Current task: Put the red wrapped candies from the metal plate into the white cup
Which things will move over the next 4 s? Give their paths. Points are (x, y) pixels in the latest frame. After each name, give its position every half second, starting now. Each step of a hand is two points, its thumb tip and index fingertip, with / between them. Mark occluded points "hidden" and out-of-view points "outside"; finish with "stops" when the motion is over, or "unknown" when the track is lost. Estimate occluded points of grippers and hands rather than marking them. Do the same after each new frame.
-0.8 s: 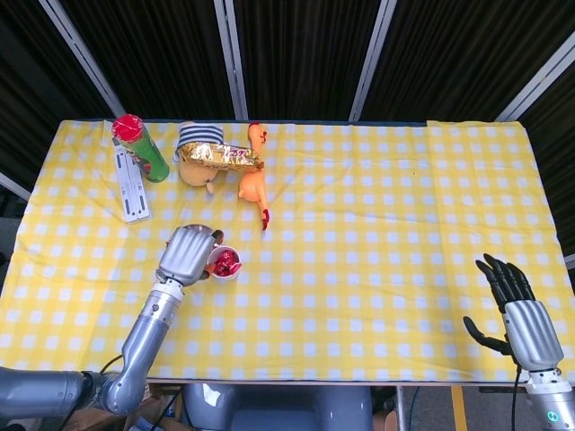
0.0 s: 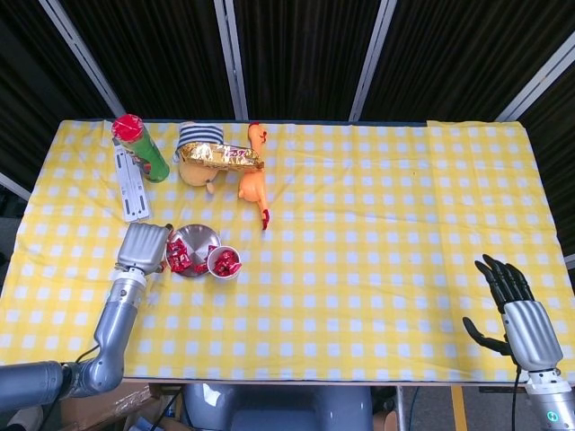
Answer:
red wrapped candy: (183, 258) (183, 258) hidden hidden (191, 254) (201, 249) (220, 255) (228, 260) (228, 260)
left robot hand: (164, 263)/(170, 237) (181, 258)/(182, 244) (187, 260)/(186, 250) (188, 260)/(187, 251) (190, 257)/(191, 249) (200, 254)/(203, 243) (215, 260)/(221, 246) (217, 262)/(223, 239) (182, 269)/(189, 222)

